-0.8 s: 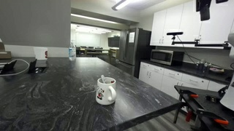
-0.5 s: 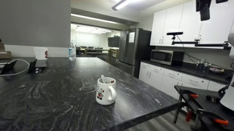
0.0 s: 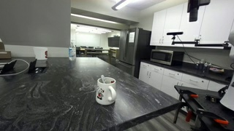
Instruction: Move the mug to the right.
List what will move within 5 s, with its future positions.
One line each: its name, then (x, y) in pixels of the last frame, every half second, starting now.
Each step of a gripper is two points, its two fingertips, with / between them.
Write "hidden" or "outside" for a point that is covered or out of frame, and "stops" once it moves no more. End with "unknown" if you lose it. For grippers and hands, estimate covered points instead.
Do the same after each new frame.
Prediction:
white mug with cartoon print: (106, 91) (106, 91) (106, 91) (106, 91) (106, 91) (106, 91) (106, 91) (105, 87) (111, 80) (118, 72) (122, 72)
gray marker: (106, 87) (106, 87) (106, 87) (106, 87) (106, 87) (106, 87) (109, 87) (108, 83) (114, 76) (120, 70) (124, 69)
gripper: (192, 21)/(203, 5) (157, 36)/(153, 28) (134, 50)/(124, 46) (126, 66)/(115, 65) (120, 76)/(107, 77) (119, 82)/(105, 85) (115, 85)/(109, 86) (113, 82)/(109, 82) (115, 68)/(112, 68) (123, 66)/(120, 66) (128, 68)/(125, 68)

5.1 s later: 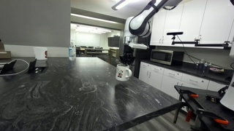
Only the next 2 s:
white mug with cartoon print: (123, 72) (121, 76) stops
gray marker: (124, 70) (123, 74) (122, 74) stops
gripper: (128, 69)/(125, 69) (126, 73)/(124, 73) (127, 73)/(122, 73) (129, 64)/(122, 65) (140, 48)/(132, 48)

